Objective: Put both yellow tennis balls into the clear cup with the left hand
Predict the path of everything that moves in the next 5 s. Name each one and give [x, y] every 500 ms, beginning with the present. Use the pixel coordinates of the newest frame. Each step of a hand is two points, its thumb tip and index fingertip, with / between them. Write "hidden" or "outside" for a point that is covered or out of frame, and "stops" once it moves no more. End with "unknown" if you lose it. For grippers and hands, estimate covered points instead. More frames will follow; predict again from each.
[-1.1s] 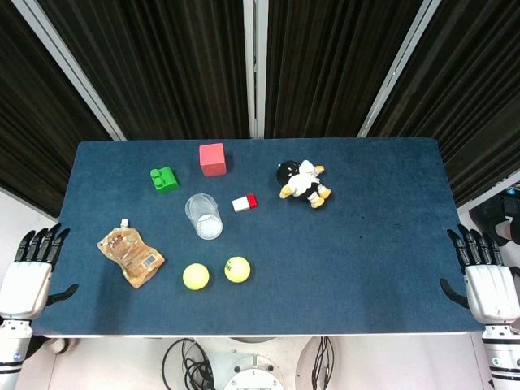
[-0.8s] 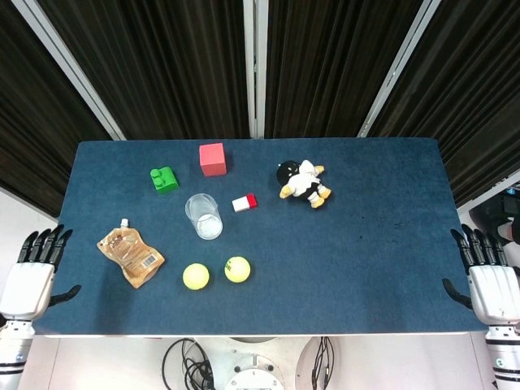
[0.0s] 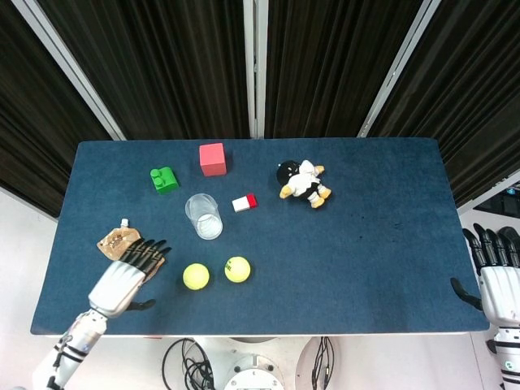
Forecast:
yellow tennis ball: [196, 276] [196, 276] [196, 277] [191, 272] [186, 230] [192, 207] [204, 220] hidden [206, 224] stops
left robot hand: [154, 301]/[171, 249] [185, 301]/[207, 252] [191, 296]/[206, 265] [187, 290]/[202, 258] [189, 246]/[197, 214] [197, 223]/[202, 192] [200, 223]/[210, 175] [217, 254]/[240, 210] [230, 280]/[262, 247] [225, 283]/[253, 253] [227, 284]/[249, 262]
right robot hand: [453, 279]/[464, 229] [467, 276]/[484, 226] [469, 275]/[487, 225] [469, 273]/[488, 223] [469, 271]/[488, 221] [469, 269]/[487, 220] [469, 268]/[487, 219] [468, 269]/[487, 220] stops

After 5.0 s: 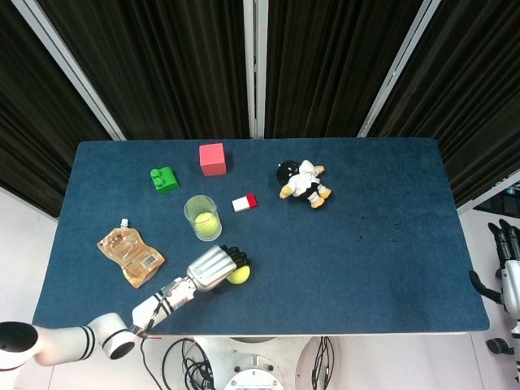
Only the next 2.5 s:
yellow tennis ball with logo: [237, 271] [236, 271] [223, 225] [199, 205] [200, 211] [202, 214]
left robot hand: [227, 284]/[249, 262] [227, 283]/[249, 259] [220, 240]/[233, 211] [196, 220]/[208, 186] [181, 229]/[196, 180] [124, 252]/[126, 198]
right robot hand: [470, 271]/[489, 223] [470, 271]/[490, 223] [465, 271]/[482, 223] [468, 270]/[485, 221] [468, 270]/[485, 222] [461, 275]/[471, 225]

